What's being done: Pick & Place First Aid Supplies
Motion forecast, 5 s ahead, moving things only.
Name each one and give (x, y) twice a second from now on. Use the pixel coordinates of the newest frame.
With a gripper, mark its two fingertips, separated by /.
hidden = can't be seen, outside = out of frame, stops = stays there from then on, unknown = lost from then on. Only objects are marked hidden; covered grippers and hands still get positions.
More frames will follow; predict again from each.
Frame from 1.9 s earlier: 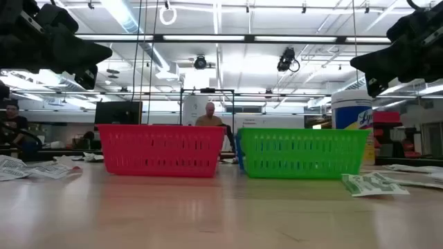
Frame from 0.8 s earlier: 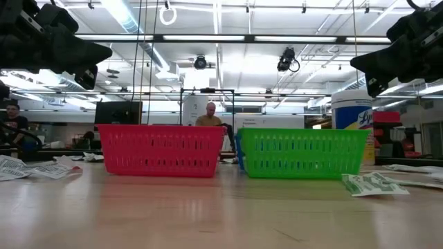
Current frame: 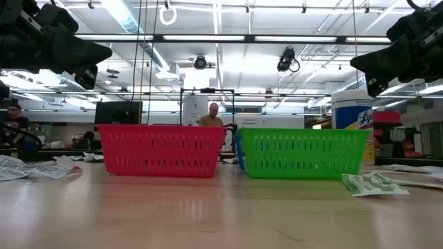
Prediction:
robot's left gripper: (111, 54)/(110, 52) (111, 54)/(110, 52) (111, 54)/(110, 52) (111, 54)/(110, 52) (113, 19)/(112, 17) outside outside outside outside (183, 18)/(183, 18) (167, 51)/(167, 51)

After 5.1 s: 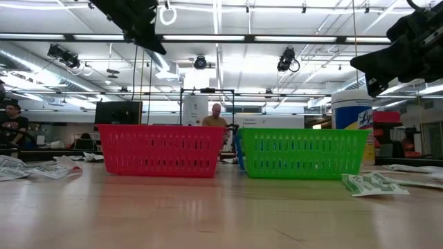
robot's left gripper: (165, 54)/(166, 54) (147, 72)/(150, 71) (124, 104)/(123, 101) (116, 122)/(107, 123) (112, 131)/(100, 131) (112, 131)/(96, 131) (110, 128)/(94, 129) (116, 130)/(100, 131) (120, 131)/(102, 131) (121, 131)/(106, 131) (125, 130)/(106, 131)

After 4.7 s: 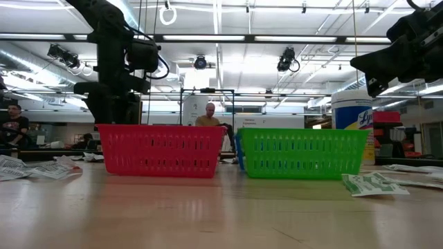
robot's left gripper: (122, 131)/(106, 131) (126, 130)/(106, 130) (120, 137)/(101, 138) (110, 146)/(91, 147) (116, 149)/(98, 150) (104, 156)/(84, 158) (105, 159)/(87, 162) (99, 161)/(87, 162) (99, 159)/(89, 161) (103, 152)/(93, 154) (108, 154)/(92, 156)

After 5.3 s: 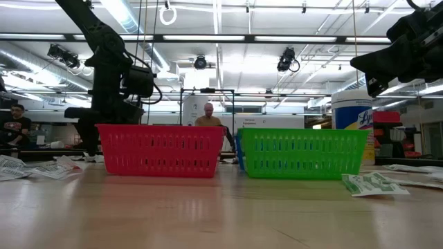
robot's left gripper: (110, 154)/(93, 156) (113, 154)/(96, 156) (113, 153)/(95, 156) (113, 153)/(93, 156) (118, 143)/(100, 147) (116, 141)/(100, 143) (112, 138)/(95, 142) (108, 146)/(90, 148) (110, 154)/(92, 157) (108, 158)/(87, 160) (105, 161)/(85, 163)

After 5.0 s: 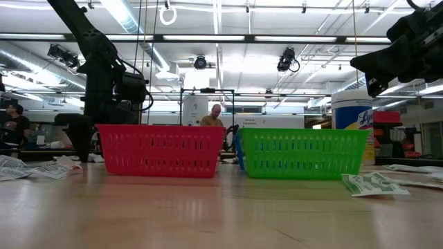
small white packet: (95, 158) (94, 158) (94, 154) (94, 150) (115, 130) (148, 102) (169, 88) (177, 98) hidden hidden hidden
robot's left gripper: (105, 161)/(85, 163) (100, 162)/(87, 163) (100, 161)/(86, 163) (99, 154)/(85, 156) (115, 134)/(104, 137) (155, 100)/(148, 102) (177, 86)/(173, 87) (183, 109)/(179, 108) (180, 141)/(174, 142) (181, 145)/(175, 146) (181, 124)/(174, 122)

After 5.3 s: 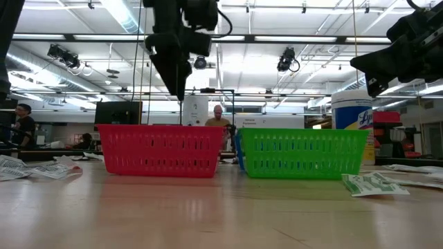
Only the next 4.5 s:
robot's left gripper: (182, 100)/(173, 94) (160, 98)/(148, 92) (122, 95)/(103, 86) (85, 112)/(48, 103) (84, 108)/(42, 106) (67, 128)/(26, 122) (47, 155)/(1, 158) (38, 165)/outside (26, 169)/outside (21, 170)/(4, 171)

